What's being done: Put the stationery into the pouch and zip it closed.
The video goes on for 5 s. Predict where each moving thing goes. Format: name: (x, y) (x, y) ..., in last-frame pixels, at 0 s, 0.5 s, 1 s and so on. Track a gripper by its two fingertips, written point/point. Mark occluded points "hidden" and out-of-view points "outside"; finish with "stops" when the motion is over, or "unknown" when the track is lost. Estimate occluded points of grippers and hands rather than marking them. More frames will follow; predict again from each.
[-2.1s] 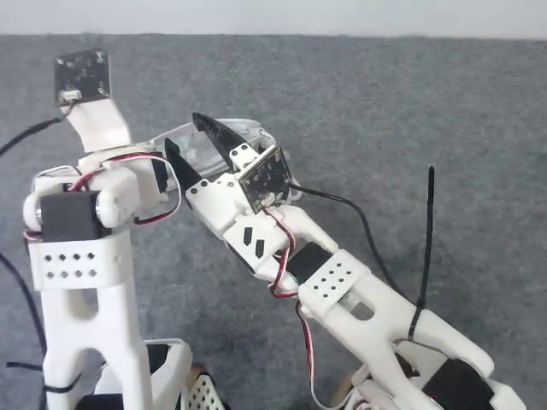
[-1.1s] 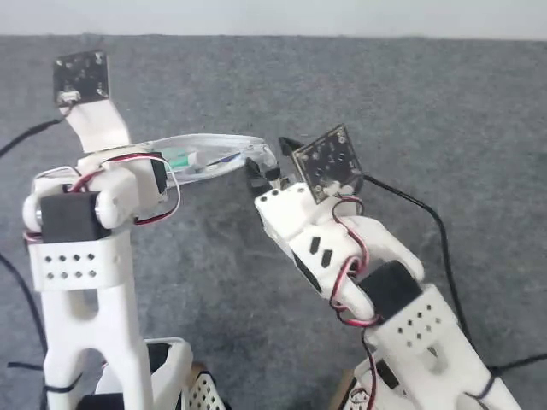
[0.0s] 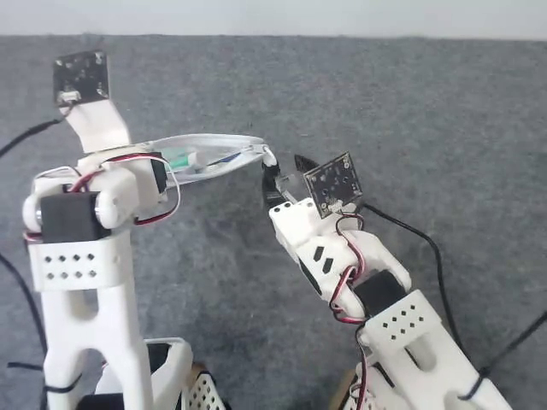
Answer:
pastel highlighter pen: (187, 164) (187, 164) (187, 164) (187, 164) (187, 164) (187, 164) (187, 164) (187, 164) (187, 164) (189, 167) (199, 174)
left gripper: (146, 167)/(151, 170) (146, 167)/(151, 170) (146, 167)/(151, 170) (146, 167)/(151, 170) (145, 167)/(150, 170) (145, 167)/(150, 170) (145, 167)/(150, 170) (145, 167)/(150, 170) (145, 167)/(150, 170) (145, 167)/(152, 169) (143, 167)/(166, 163)
right gripper: (266, 175)/(296, 155) (258, 174)/(287, 157) (256, 171)/(279, 155) (258, 168)/(275, 156) (255, 165)/(275, 150) (253, 163)/(272, 147) (252, 163)/(271, 147) (253, 164)/(272, 147) (257, 162)/(276, 148) (259, 171)/(269, 163) (256, 214)/(265, 204)

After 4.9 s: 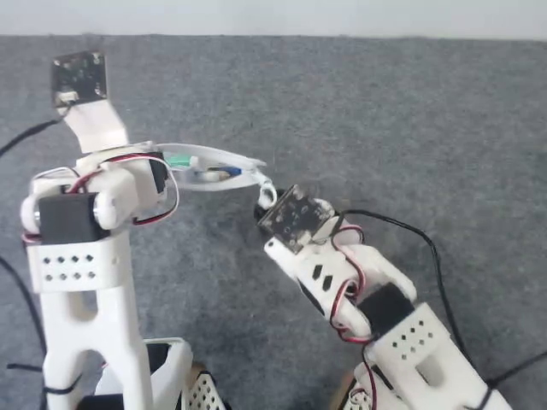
translucent zip pouch: (202, 167) (215, 176) (254, 191) (303, 217) (319, 212) (334, 208) (349, 203) (354, 205) (350, 194) (347, 185) (347, 182)
green and white glue stick: (179, 160) (198, 157) hidden (318, 206) hidden hidden hidden hidden hidden hidden hidden
blue pen: (208, 171) hidden (242, 196) hidden hidden hidden hidden hidden hidden hidden hidden
pastel highlighter pen: (196, 174) (211, 175) (254, 191) (306, 198) hidden hidden hidden hidden hidden hidden hidden
left gripper: (144, 167)/(159, 166) (142, 167)/(193, 151) (190, 171)/(252, 176) (224, 184)/(285, 202) (244, 196)/(297, 221) (264, 207)/(309, 240) (285, 218)/(321, 259) (295, 211)/(324, 246) (309, 211)/(324, 228) (316, 213)/(322, 219) (316, 213)/(322, 218)
right gripper: (257, 205)/(267, 196) (250, 248)/(256, 238) (249, 274)/(255, 263) (255, 273)/(261, 262) (277, 261)/(287, 250) (300, 249)/(314, 237) (323, 237)/(341, 225) (323, 237)/(342, 225) (322, 237)/(341, 224) (333, 219)/(353, 208) (355, 191)/(374, 182)

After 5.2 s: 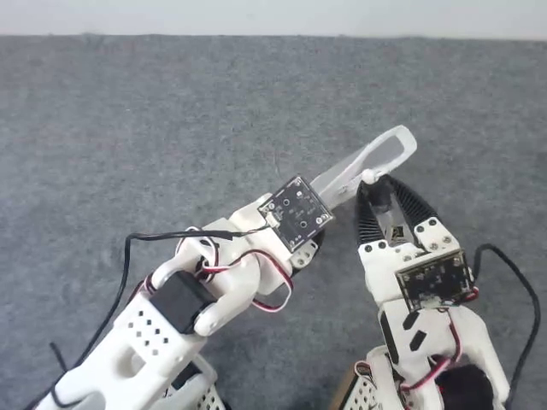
right gripper: (362, 181)/(381, 173) (378, 166)/(397, 160) (417, 141)/(426, 141) (420, 150)/(432, 149) (396, 194)/(438, 184) (362, 190)/(400, 179) (379, 167)/(391, 163) (399, 166)/(417, 161) (378, 186)/(415, 174) (364, 177)/(388, 165) (376, 161)/(391, 154)

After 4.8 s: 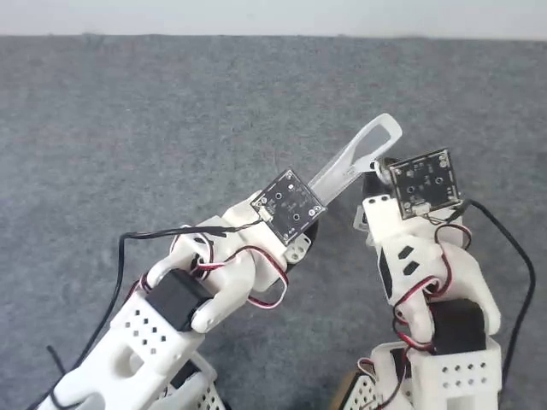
translucent zip pouch: (341, 173) (343, 173) (347, 176) (349, 179) (344, 175) (314, 164) (233, 148) (200, 155) (248, 182) (270, 267) (270, 289)
small white eraser: hidden hidden hidden hidden hidden hidden hidden hidden hidden (257, 245) (261, 257)
left gripper: (311, 206)/(316, 211) (313, 207)/(318, 212) (315, 209)/(320, 214) (315, 209)/(320, 214) (310, 207)/(315, 212) (289, 187)/(295, 191) (212, 160)/(219, 162) (186, 154)/(195, 155) (214, 169)/(247, 178) (217, 175)/(261, 186) (192, 169)/(230, 175)
right gripper: (371, 166)/(385, 158) (385, 155)/(402, 147) (403, 150)/(420, 142) (423, 146)/(441, 140) (419, 149)/(436, 148) (401, 157)/(440, 153) (392, 146)/(403, 145) (390, 143)/(396, 143) stops

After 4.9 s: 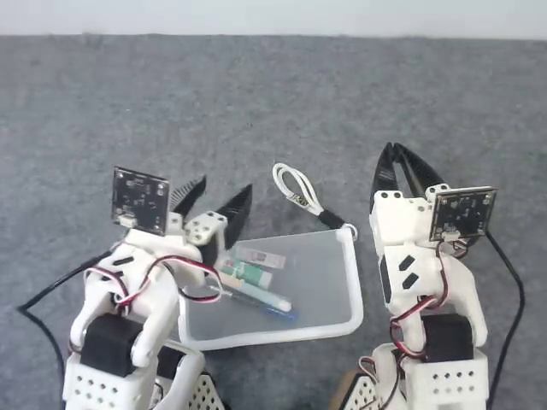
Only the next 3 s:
left gripper: (206, 175)/(252, 183) (137, 143)/(143, 143) (136, 164)/(141, 164) (139, 186)/(144, 187) (154, 216)/(159, 215) (157, 242)/(163, 241) (159, 257)/(165, 257)
right gripper: (390, 143)/(396, 143) (403, 147)/(409, 147) (393, 182)/(399, 182) (381, 221)/(387, 220) (367, 262)/(373, 261) stops

